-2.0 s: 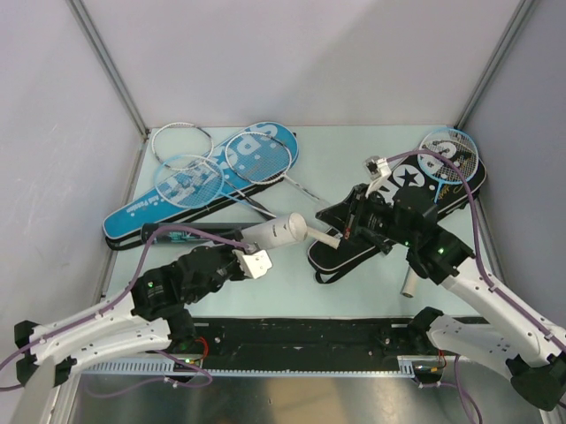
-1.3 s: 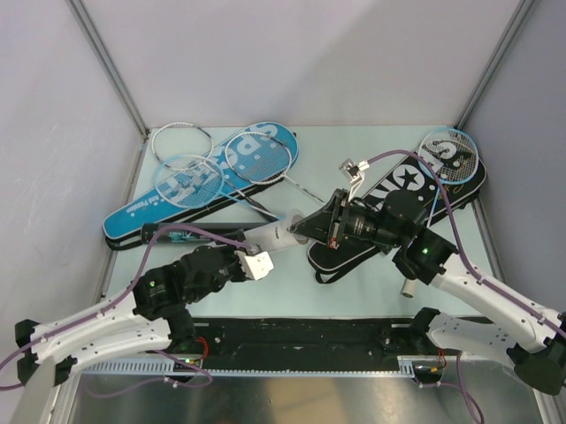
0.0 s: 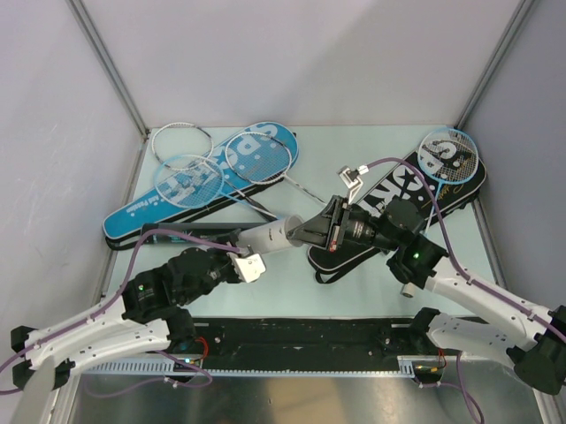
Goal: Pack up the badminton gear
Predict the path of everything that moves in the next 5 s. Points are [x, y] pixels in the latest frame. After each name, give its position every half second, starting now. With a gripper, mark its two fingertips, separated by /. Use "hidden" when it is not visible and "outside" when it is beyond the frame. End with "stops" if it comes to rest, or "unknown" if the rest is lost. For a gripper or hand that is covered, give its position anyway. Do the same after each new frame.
white shuttlecock tube: [241, 245] [235, 245] [236, 245] [245, 238] [261, 207] [295, 147] [317, 137] [321, 157] [316, 156] stops
robot's left gripper: [241, 232]/[252, 254] [238, 230]/[250, 252] [238, 231]/[249, 253] [239, 231]/[248, 254] [259, 193]/[276, 212] [287, 126]/[308, 125] [307, 135]/[322, 125] [273, 152]/[296, 140] [202, 188]/[225, 174] [199, 212]/[220, 201] [205, 214]/[227, 206]
robot's right gripper: [287, 234]/[287, 234] [289, 231]/[290, 230] [289, 221]/[290, 221] [293, 228]/[295, 228] [341, 202]/[360, 200] [357, 212]/[382, 213] [355, 211]/[380, 213] [351, 205]/[374, 205] [336, 207]/[350, 204] [334, 206]/[347, 205] [344, 204]/[360, 203]

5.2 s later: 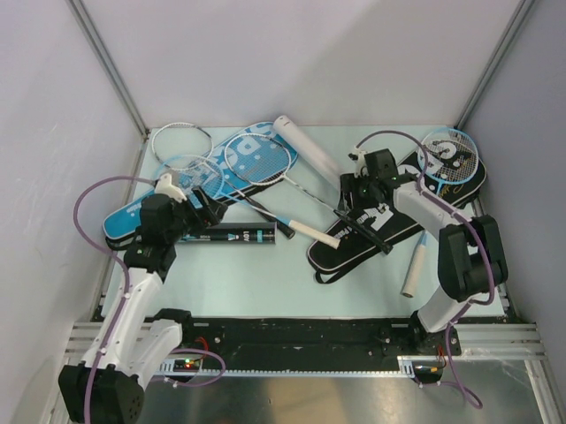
white shuttlecock tube: [316, 156] [314, 155] [312, 153] [317, 144] [321, 154] stops
white racket with black grip: [307, 193] [306, 193] [305, 193] [308, 197] [299, 230] [291, 247] [288, 245] [284, 242] [282, 228] [294, 218] [318, 211]
robot's left gripper: [203, 214]/[225, 206] [202, 215]/[223, 207] [205, 216]/[227, 209] [226, 215]/[248, 215] [252, 221]/[272, 216] [255, 219]/[274, 209] [261, 206]/[274, 199] [273, 189]/[273, 189] [270, 176]/[270, 176] [269, 167]/[269, 167] [263, 181]/[276, 178]
robot's right gripper: [339, 208]/[354, 206] [332, 221]/[346, 217] [331, 215]/[334, 214] [329, 204]/[329, 204] [319, 251]/[319, 251] [313, 267]/[313, 267] [312, 269]/[312, 269] [301, 267]/[312, 264] [301, 289]/[306, 283] [290, 294]/[289, 292] [319, 263]/[318, 263]

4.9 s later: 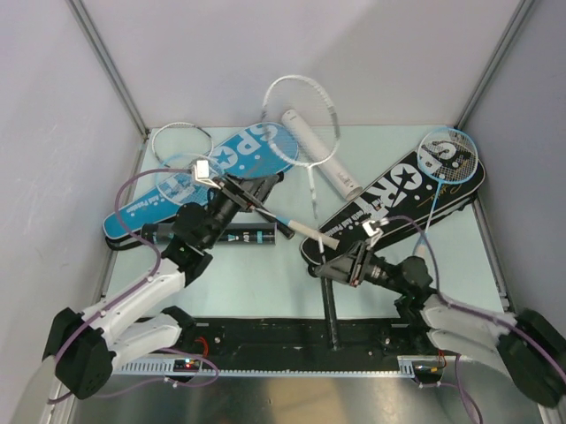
black racket bag: [394, 208] [394, 208] [394, 208] [394, 208] [394, 208] [387, 205] [371, 206] [352, 205] [332, 201] [320, 201] [315, 200]
white racket with black grip: [310, 209] [382, 220] [446, 207] [469, 189] [476, 186] [476, 185] [461, 191] [428, 206] [398, 225] [381, 260] [368, 280]
blue racket with white grip: [247, 202] [247, 202] [247, 202] [247, 202] [247, 202] [244, 191] [239, 180] [233, 175] stops
blue racket with white grip: [437, 211] [437, 211] [437, 211] [437, 211] [437, 211] [435, 217] [428, 224] [413, 225] [399, 225] [402, 224] [406, 224]
robot's left gripper: [264, 177]/[275, 174] [274, 204]/[295, 209] [324, 230]/[339, 244] [353, 237]/[366, 252] [354, 246]/[362, 254] [356, 239]/[356, 239] [349, 207]/[349, 207] [320, 182]/[320, 182] [302, 150]/[302, 150] [270, 174]/[270, 174] [261, 173]/[261, 173]
robot's right gripper: [315, 268]/[314, 268] [350, 259]/[351, 261] [400, 253]/[401, 255] [416, 243]/[418, 245] [422, 243]/[424, 245] [422, 244]/[424, 245] [417, 245]/[419, 246] [392, 259]/[395, 261] [383, 267]/[386, 268] [386, 303]/[389, 306] [382, 319]/[384, 320]

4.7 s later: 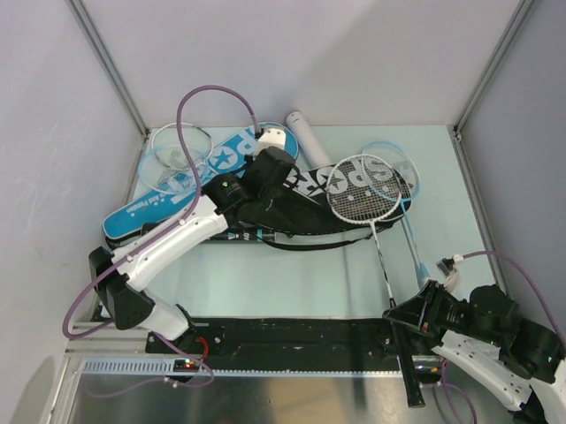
black racket bag: [317, 202] [313, 199] [311, 197] [310, 196] [310, 195] [300, 190] [290, 184] [285, 182] [297, 193] [301, 201] [297, 202]
white racket with black grip: [376, 276] [363, 282] [353, 284] [351, 279] [349, 273] [351, 264] [353, 254] [357, 241] [343, 220] [321, 204] [307, 197]
robot's left gripper: [263, 177]/[263, 177] [260, 172]/[260, 172] [257, 161]/[257, 161] [255, 155]/[255, 155] [260, 169]/[260, 169] [258, 181]/[258, 181] [256, 167]/[256, 167] [258, 166]/[258, 166] [293, 219]/[293, 219] [301, 234]/[301, 234] [301, 235]/[301, 235]
robot's right gripper: [385, 314]/[387, 316] [378, 324]/[379, 325] [380, 344]/[380, 345] [380, 348]/[380, 349] [371, 299]/[372, 301] [364, 271]/[365, 274] [369, 268]/[370, 271] [381, 259]/[381, 262] [354, 235]/[356, 239] [327, 224]/[329, 227] [314, 216]/[316, 219]

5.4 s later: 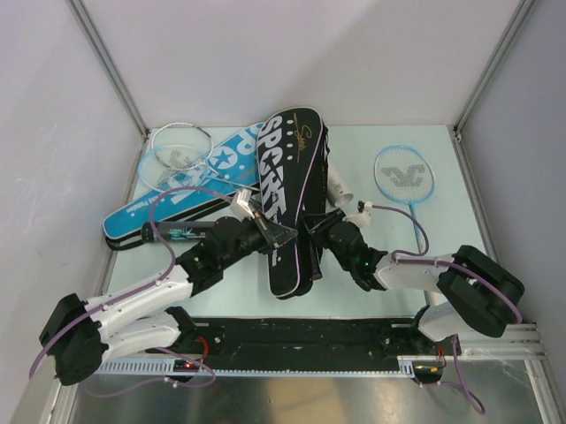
white racket with black grip: [223, 180] [223, 180] [223, 180] [223, 180] [223, 180] [223, 180] [214, 181] [201, 179] [206, 182] [215, 193] [217, 199]
blue racket with white grip: [231, 180] [231, 180] [231, 180] [231, 180] [231, 180] [231, 180] [229, 179] [227, 175] [233, 168] [242, 165] [244, 165]
black shuttlecock tube: [209, 231] [209, 232] [208, 234] [208, 236] [208, 236] [208, 236] [200, 247] [188, 271] [183, 294] [180, 304] [180, 304]
robot's left gripper: [296, 232]/[296, 232] [303, 233]/[303, 233] [308, 240]/[308, 240] [271, 219]/[285, 217] [222, 186]/[235, 178] [239, 201]/[250, 195] [243, 196]/[243, 196] [215, 189]/[215, 189] [214, 175]/[214, 175] [197, 173]/[197, 173] [211, 200]/[223, 195]
robot's right gripper: [305, 215]/[308, 219] [297, 214]/[300, 217] [308, 205]/[318, 212] [328, 223]/[339, 228] [347, 227]/[359, 230] [349, 226]/[360, 228] [350, 225]/[361, 227] [352, 223]/[363, 225] [346, 227]/[356, 228] [342, 229]/[352, 231] [326, 236]/[335, 237]

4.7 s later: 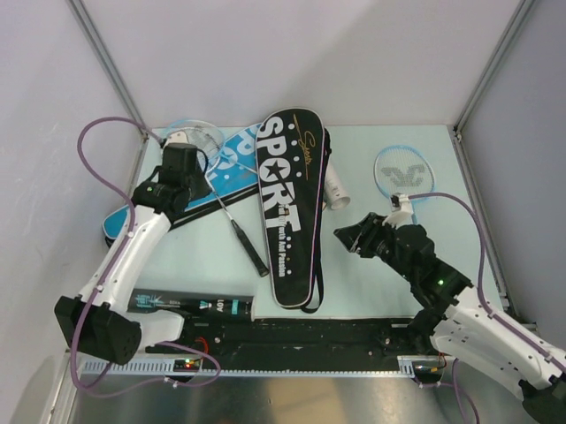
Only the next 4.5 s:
white racket with black grip: [217, 198] [217, 199] [217, 199] [194, 199] [179, 200] [188, 190] [207, 177] [236, 171] [280, 172] [300, 196]
blue racket with white grip: [244, 166] [244, 165] [244, 165] [241, 166] [241, 166] [243, 161] [248, 149] stops
robot's left gripper: [196, 188]/[203, 185] [219, 211]/[230, 206] [225, 208]/[225, 208] [200, 199]/[200, 199] [184, 203]/[184, 203] [196, 188]/[196, 188] [207, 171]/[207, 171] [232, 171]/[232, 171] [271, 175]/[271, 175] [293, 199]/[310, 196]
robot's right gripper: [336, 231]/[345, 232] [327, 236]/[336, 237] [335, 232]/[344, 233] [335, 232]/[345, 233] [332, 234]/[341, 235] [329, 237]/[338, 239] [331, 238]/[341, 240] [320, 228]/[330, 231] [314, 219]/[319, 224] [330, 234]/[340, 241]

